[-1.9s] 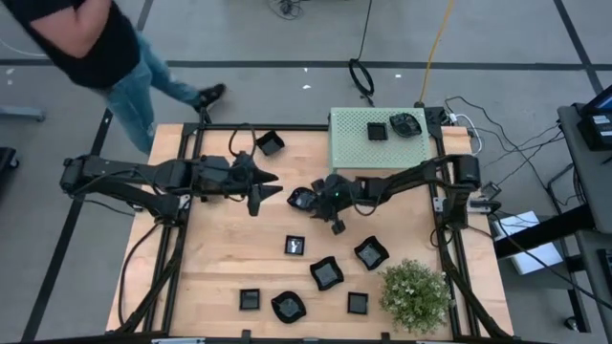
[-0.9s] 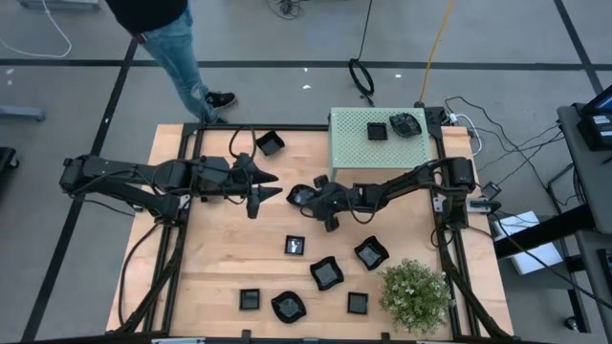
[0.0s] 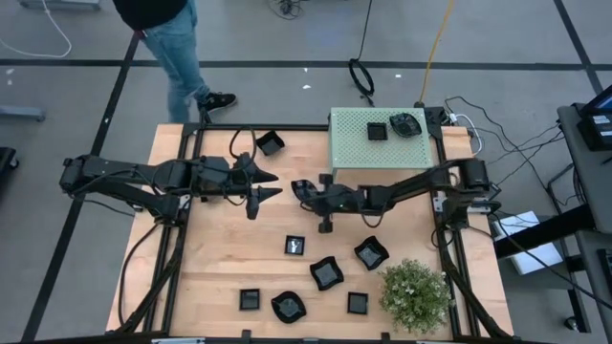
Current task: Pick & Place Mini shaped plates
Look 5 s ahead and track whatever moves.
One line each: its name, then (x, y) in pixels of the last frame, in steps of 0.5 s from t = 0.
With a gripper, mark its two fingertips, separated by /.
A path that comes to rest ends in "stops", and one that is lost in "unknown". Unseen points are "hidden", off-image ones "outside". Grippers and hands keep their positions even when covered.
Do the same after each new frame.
black leaf-shaped mini plate: (305, 191) (328, 140) (410, 102) (403, 114) (403, 121) stops
robot's left gripper: (280, 178)/(282, 189) (280, 177)/(283, 188) (277, 165)/(282, 176) (275, 160)/(281, 170) stops
robot's right gripper: (304, 202)/(304, 202) (326, 150)/(326, 150) (399, 112)/(399, 112) (395, 124)/(395, 124) (397, 132)/(397, 132) (398, 132)/(398, 132) (402, 131)/(403, 126) (404, 130)/(407, 124) (395, 128)/(401, 123) stops

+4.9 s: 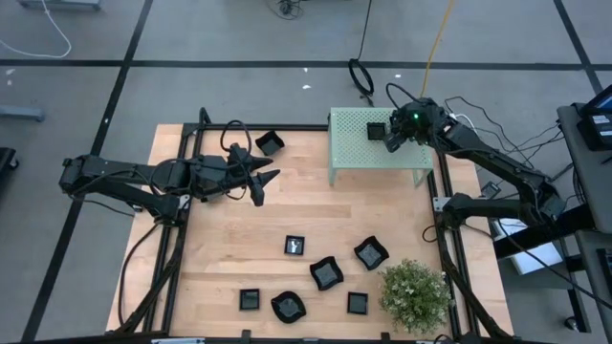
black wavy-edged mini plate: (209, 188) (209, 188) (209, 188) (209, 188) (209, 188) (209, 188) (211, 193) (227, 191) (269, 171) (322, 153) (337, 151)
robot's left gripper: (275, 160)/(280, 170) (275, 160)/(280, 170) (274, 160)/(280, 170) (264, 167)/(271, 176) (214, 191)/(222, 199) (211, 192)/(218, 200) (213, 194)/(218, 198) (234, 211)/(234, 211) (294, 167)/(294, 167) (340, 148)/(340, 149) (351, 153)/(352, 153)
robot's right gripper: (391, 125)/(399, 120) (396, 125)/(396, 125) (398, 126)/(400, 125) (384, 131)/(389, 125) (379, 135)/(383, 129) stops

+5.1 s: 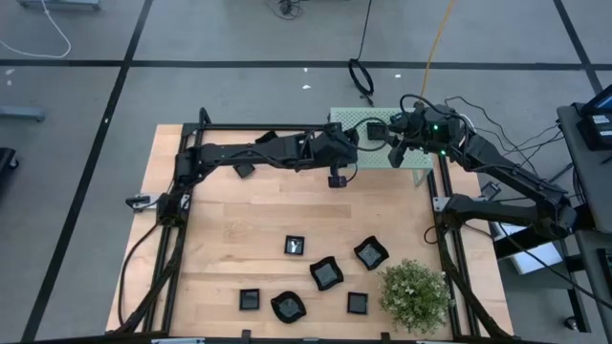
black wavy-edged mini plate: (340, 150) (341, 141) (341, 140) (341, 139) (341, 138) (342, 138) (346, 138) (352, 140) stops
robot's left gripper: (352, 152)/(352, 152) (349, 140)/(350, 142) (350, 139)/(350, 140) (351, 139)/(351, 141) (351, 139)/(351, 140) (351, 138)/(351, 141) (355, 131)/(358, 141) (335, 125)/(341, 138) (288, 139)/(295, 149) (274, 147)/(280, 157) (264, 151)/(270, 162)
robot's right gripper: (379, 134)/(383, 128) (379, 134)/(383, 128) (379, 134)/(383, 128) (379, 134)/(383, 128) (379, 134)/(383, 128) (379, 134)/(383, 128) (379, 134)/(383, 128) (378, 137)/(382, 131) (369, 192)/(368, 185) (368, 237)/(364, 231) (364, 250)/(360, 244)

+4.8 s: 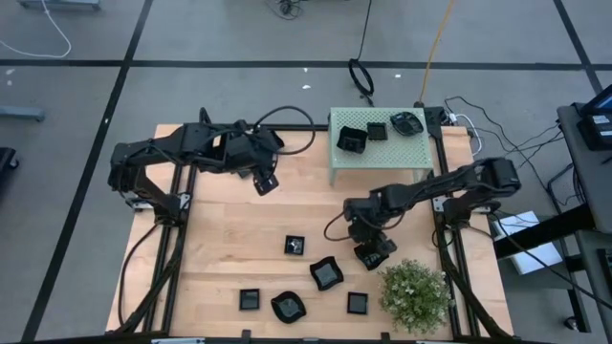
black wavy-edged mini plate: (371, 253) (375, 254) (365, 220) (357, 157) (354, 129) (353, 128) (353, 133) (349, 138) stops
robot's left gripper: (269, 150)/(275, 161) (262, 152)/(268, 163) (261, 152)/(267, 162) (266, 148)/(273, 158) (266, 148)/(274, 157) (266, 148)/(274, 157) (266, 148)/(274, 157) (266, 148)/(274, 158) (271, 156)/(279, 165) (271, 203)/(275, 212) (279, 232)/(280, 242)
robot's right gripper: (365, 247)/(360, 241) (365, 249)/(365, 249) (368, 223)/(368, 223) (360, 139)/(360, 139) (356, 131)/(356, 131) (361, 132)/(361, 132) (361, 133)/(362, 133) (360, 126)/(366, 125) (372, 113)/(377, 110) stops

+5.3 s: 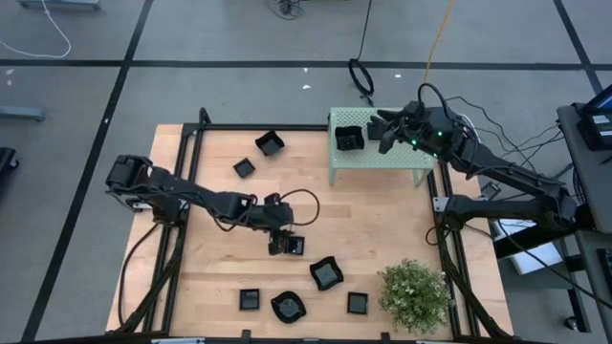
black square mini plate: (295, 246) (295, 244) (297, 239) (307, 245) (307, 245) (307, 245) (307, 245) (307, 245) (306, 238) (317, 193) (353, 132)
robot's left gripper: (293, 223)/(294, 233) (289, 223)/(290, 233) (294, 230)/(294, 239) (306, 214)/(308, 224) (306, 196)/(308, 206) (287, 167)/(290, 176) (281, 170)/(284, 179) (281, 176)/(283, 185) (281, 177)/(283, 187) (281, 177)/(283, 187) (279, 170)/(282, 179)
robot's right gripper: (372, 116)/(377, 112) (369, 118)/(374, 113) (365, 120)/(371, 115) (363, 122)/(369, 117) (344, 161)/(346, 154) (318, 217)/(316, 208) (305, 242)/(303, 234) (305, 240)/(304, 233) (306, 236)/(306, 236) (308, 191)/(308, 191) (373, 118)/(373, 118)

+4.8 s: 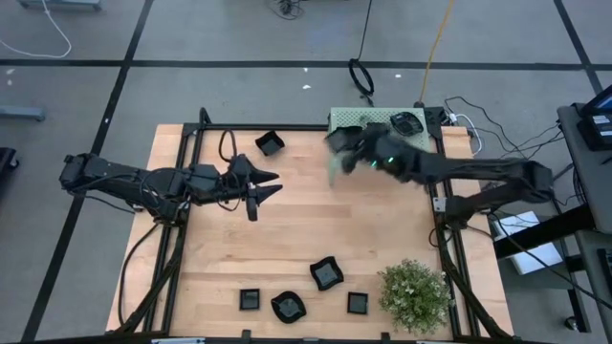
black square mini plate: (337, 140) (378, 118) (380, 120) (377, 126) stops
robot's left gripper: (280, 176)/(283, 185) (277, 164)/(281, 173) (277, 159)/(281, 167) (276, 157)/(281, 165) (276, 157)/(281, 165) (276, 159)/(281, 167) (276, 195)/(281, 202) (280, 196)/(285, 203) (282, 201)/(286, 208) (282, 215)/(284, 222) (279, 217)/(282, 224)
robot's right gripper: (344, 136)/(344, 136) (385, 117)/(385, 117) (387, 120)/(387, 120) (383, 126)/(383, 126) (381, 124)/(385, 124) (385, 117)/(394, 116) (360, 156)/(363, 150) (343, 208)/(343, 199) (333, 241)/(331, 233) (321, 259)/(318, 250) (323, 270)/(319, 261)

